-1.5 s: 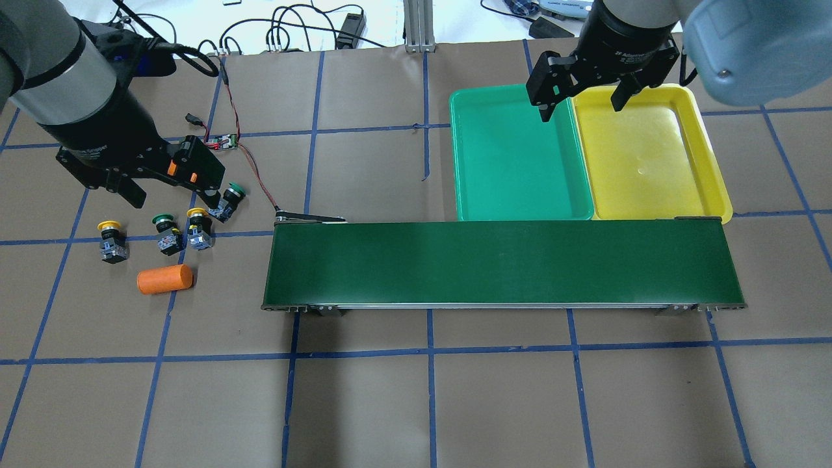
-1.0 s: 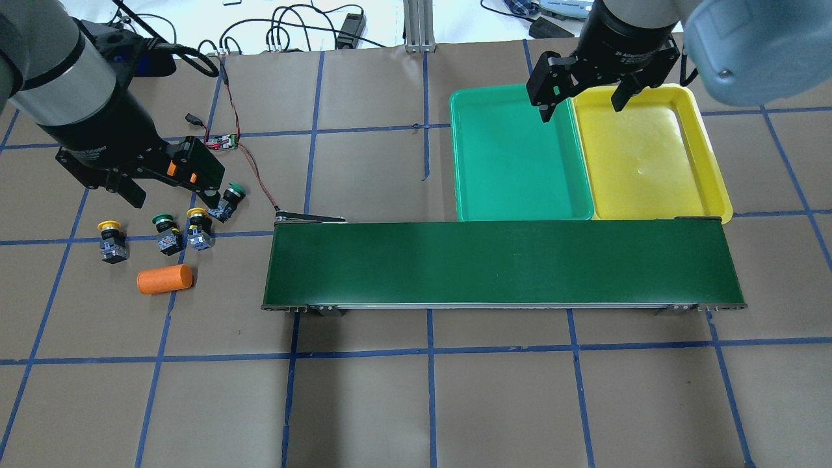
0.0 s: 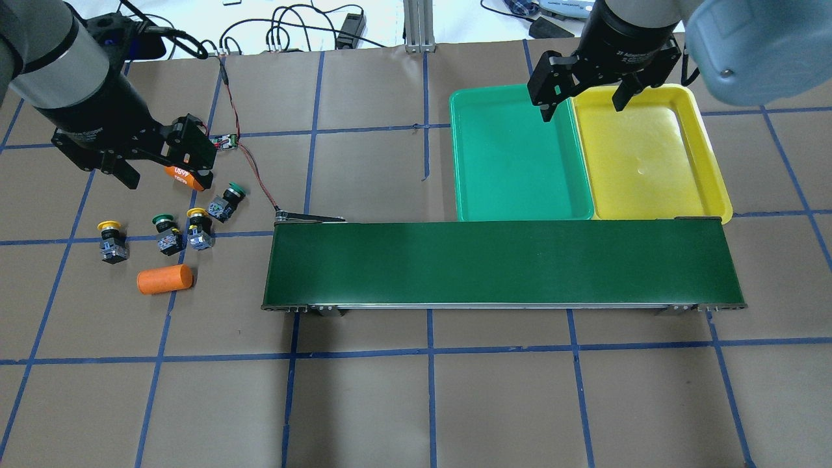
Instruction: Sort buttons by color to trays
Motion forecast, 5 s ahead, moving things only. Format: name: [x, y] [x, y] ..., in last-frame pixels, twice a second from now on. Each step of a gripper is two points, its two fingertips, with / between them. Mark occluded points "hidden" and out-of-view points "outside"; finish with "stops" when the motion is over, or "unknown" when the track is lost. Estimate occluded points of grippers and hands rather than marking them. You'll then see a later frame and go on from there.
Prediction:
robot's left gripper: [140, 186]/[208, 185] [136, 183]/[203, 181] [139, 168]/[204, 166] [136, 156]/[201, 152] [125, 152]/[189, 143] [119, 149]/[180, 130] [133, 151]/[186, 128] [143, 153]/[189, 130] [148, 169]/[190, 147] [161, 179]/[201, 158] [163, 185]/[201, 164]
robot's right gripper: [547, 115]/[613, 106] [547, 115]/[613, 106] [550, 110]/[618, 100] [555, 106]/[623, 96] [554, 107]/[622, 97] [554, 107]/[622, 97] [555, 112]/[623, 102] [558, 117]/[626, 107] [558, 120]/[626, 110] stops

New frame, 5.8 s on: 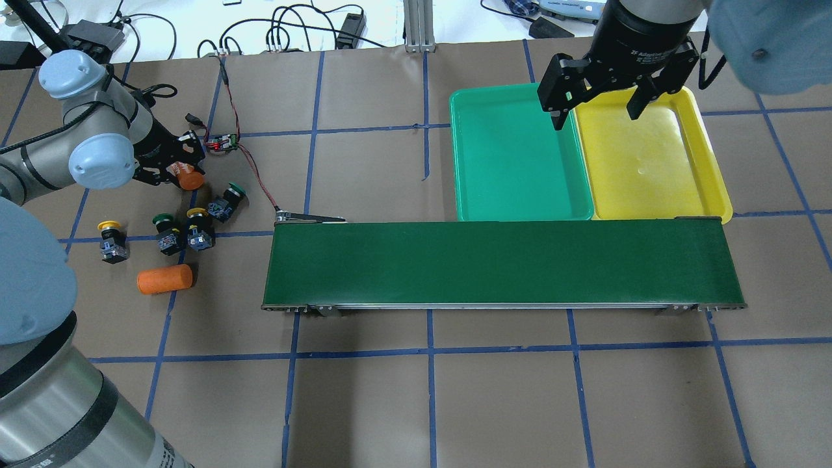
orange cylinder printed 4680: [185, 174] [205, 177] [225, 180] [252, 187] [272, 214] [286, 236] [292, 246] [303, 248] [313, 249] [325, 248] [336, 248]
robot's left gripper: [180, 185]/[200, 173] [168, 174]/[189, 160] [184, 182]/[202, 161] [255, 207]/[266, 182] [292, 235]/[299, 209] [297, 254]/[304, 229] [300, 263]/[306, 238] [309, 268]/[319, 226] [274, 248]/[295, 198] [169, 241]/[205, 198] [109, 257]/[149, 217]
robot's right gripper: [558, 124]/[627, 115] [562, 125]/[631, 117] [561, 128]/[630, 119] [560, 129]/[629, 121] [560, 130]/[629, 122] [560, 131]/[629, 122] [561, 134]/[629, 125] [563, 146]/[631, 137] [565, 147]/[634, 138] [563, 145]/[633, 137] [560, 139]/[631, 135]

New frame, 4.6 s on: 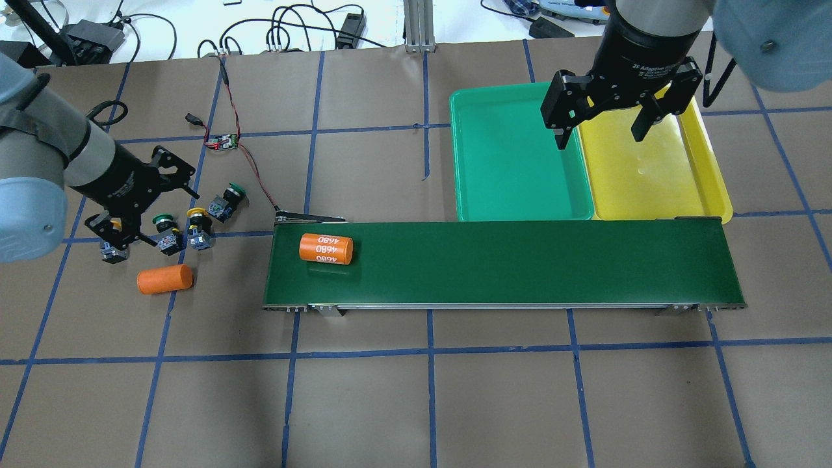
orange cylinder printed 4680: [326, 248] [337, 248] [349, 248] [362, 248] [374, 248] [387, 248] [399, 248] [411, 248] [423, 248] [436, 248] [447, 248]
robot's left gripper: [155, 242]/[193, 200] [103, 262]/[144, 221] [82, 285]/[121, 242] [88, 294]/[122, 249] [113, 295]/[140, 250] [134, 294]/[159, 250] [141, 298]/[166, 256] [145, 302]/[171, 260] [147, 304]/[172, 263] [155, 298]/[170, 274] [144, 283]/[157, 261]

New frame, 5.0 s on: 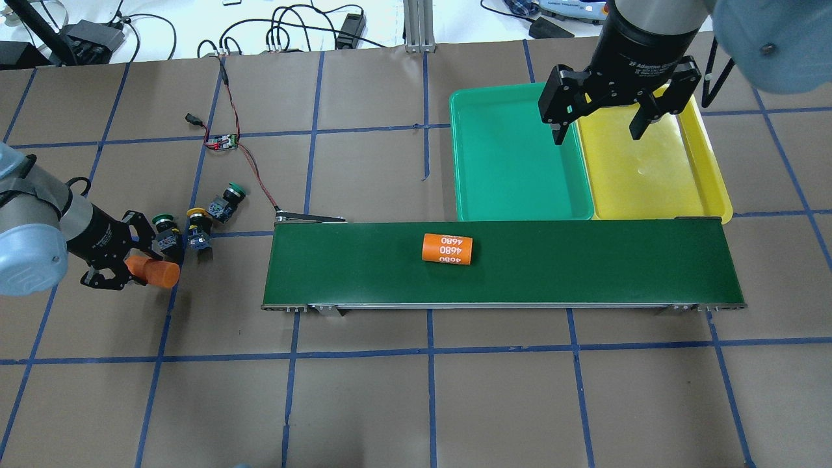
orange cylinder printed 4680: [447, 248] [460, 248] [472, 248] [484, 249] [496, 250] [508, 252] [520, 254] [532, 256] [544, 257] [556, 257] [568, 257]
plain orange cylinder: [152, 270] [163, 245] [226, 241] [282, 242] [285, 246] [289, 251] [291, 252] [292, 252] [301, 257] [313, 257] [324, 256]
robot's left gripper: [144, 284]/[157, 262] [149, 258]/[161, 234] [233, 237]/[240, 213] [278, 259]/[284, 236] [282, 266]/[288, 243] [285, 265]/[291, 242] [286, 264]/[292, 241] [286, 264]/[292, 241] [281, 268]/[293, 223] [253, 233]/[273, 185] [153, 226]/[187, 181]

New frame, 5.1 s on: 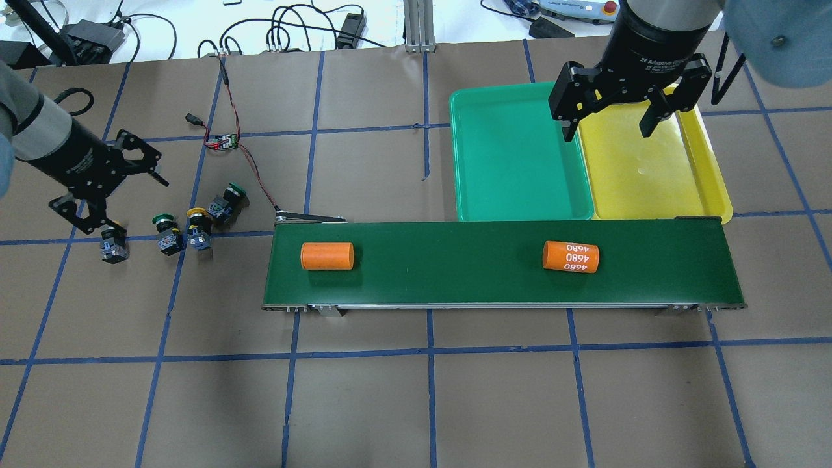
orange cylinder printed 4680: [571, 257] [583, 257] [596, 257] [611, 256] [623, 256] [636, 256] [649, 256] [661, 256] [674, 255] [685, 255] [697, 255]
plain orange cylinder: [326, 256] [339, 256] [351, 256] [367, 256] [378, 256] [389, 256] [401, 256] [413, 256] [425, 256] [436, 256] [448, 256]
yellow-capped push button: [113, 242] [113, 242] [113, 242] [113, 242] [113, 242] [113, 242] [108, 236] [101, 228] [118, 223] [166, 232] [211, 241]
robot's left gripper: [125, 230]/[163, 188] [53, 248]/[103, 216] [46, 248]/[97, 225] [71, 244]/[117, 231] [85, 250]/[129, 240] [96, 250]/[130, 242] [108, 237]/[124, 234] [96, 227]/[112, 225] [121, 221]/[139, 220] [173, 227]/[191, 228] [210, 242]/[228, 242]
robot's right gripper: [571, 136]/[642, 132] [624, 133]/[696, 130] [654, 139]/[731, 131] [679, 165]/[739, 136] [673, 179]/[719, 144] [647, 207]/[673, 165] [639, 220]/[651, 178] [630, 227]/[641, 188] [623, 240]/[633, 200] [619, 258]/[626, 215] [612, 272]/[610, 225]

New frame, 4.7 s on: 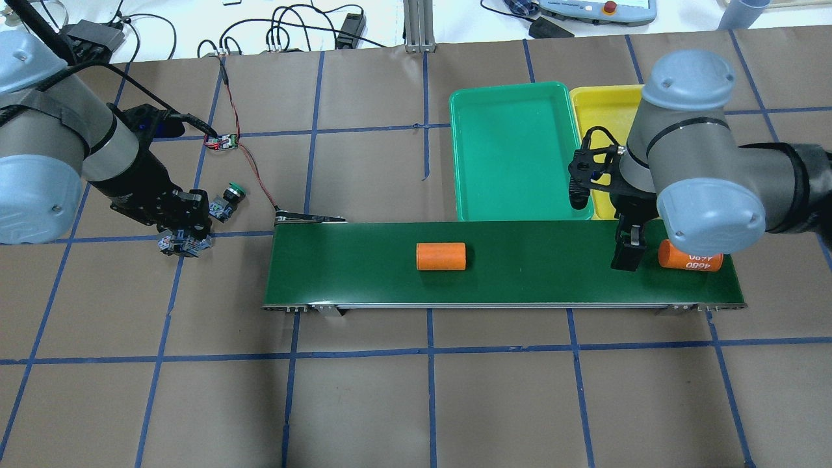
orange cylinder printed 4680: [690, 255] [702, 255] [714, 255] hidden [780, 296] [784, 302] stops
plain orange cylinder: [441, 256] [454, 256] [466, 256] [477, 256] [490, 256] [501, 256] [514, 256] [526, 256] [539, 256] [551, 256] [564, 256]
yellow-capped push button: [187, 235] [229, 245] [265, 244] [280, 242] [294, 241] [308, 241] [321, 239] [332, 238] [344, 238] [357, 238] [368, 238]
robot's left gripper: [188, 236]/[206, 236] [229, 245]/[248, 245] [263, 246]/[281, 245] [278, 243]/[294, 243] [291, 242]/[307, 242] [283, 248]/[316, 248] [260, 245]/[310, 245] [165, 226]/[218, 221] [94, 225]/[144, 219] [106, 232]/[150, 225] [122, 231]/[165, 224]
robot's right gripper: [616, 265]/[620, 220] [614, 271]/[608, 224] [617, 271]/[611, 224] [619, 270]/[612, 224] [619, 269]/[612, 223] [619, 267]/[613, 221] [618, 267]/[612, 222] [617, 268]/[612, 222] [617, 271]/[611, 225] [606, 272]/[598, 225] [601, 270]/[593, 224]

